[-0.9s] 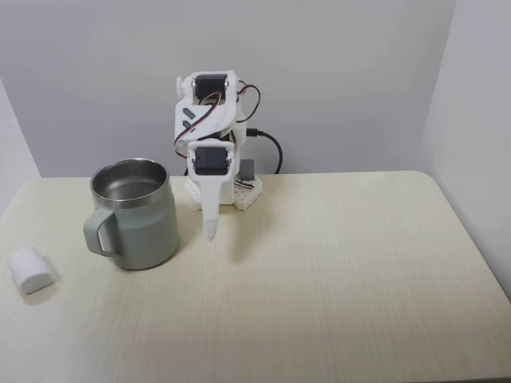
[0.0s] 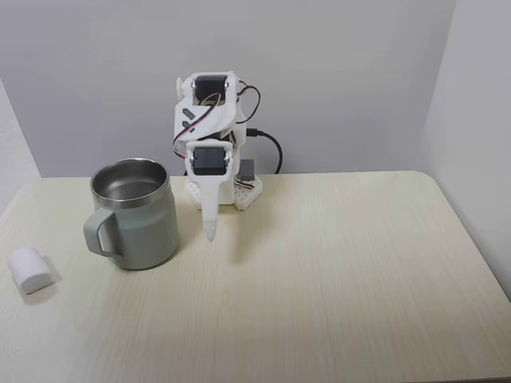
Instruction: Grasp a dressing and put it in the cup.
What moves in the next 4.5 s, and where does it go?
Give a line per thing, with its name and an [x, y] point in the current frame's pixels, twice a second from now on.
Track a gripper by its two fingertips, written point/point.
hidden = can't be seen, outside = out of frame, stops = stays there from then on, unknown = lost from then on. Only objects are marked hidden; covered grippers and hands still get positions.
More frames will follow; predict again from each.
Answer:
white gauze roll: [30, 270] [30, 270] [30, 270] [30, 270] [30, 270] [34, 266] [34, 247] [29, 171] [111, 151] hidden
white robot gripper: [210, 240]/[211, 234] [133, 216]/[149, 209] [55, 191]/[87, 185] [3, 201]/[42, 191] [0, 255]/[36, 238] [19, 278]/[49, 258] [24, 259]/[46, 243] [18, 185]/[42, 166] [104, 164]/[122, 150] [95, 164]/[123, 153]

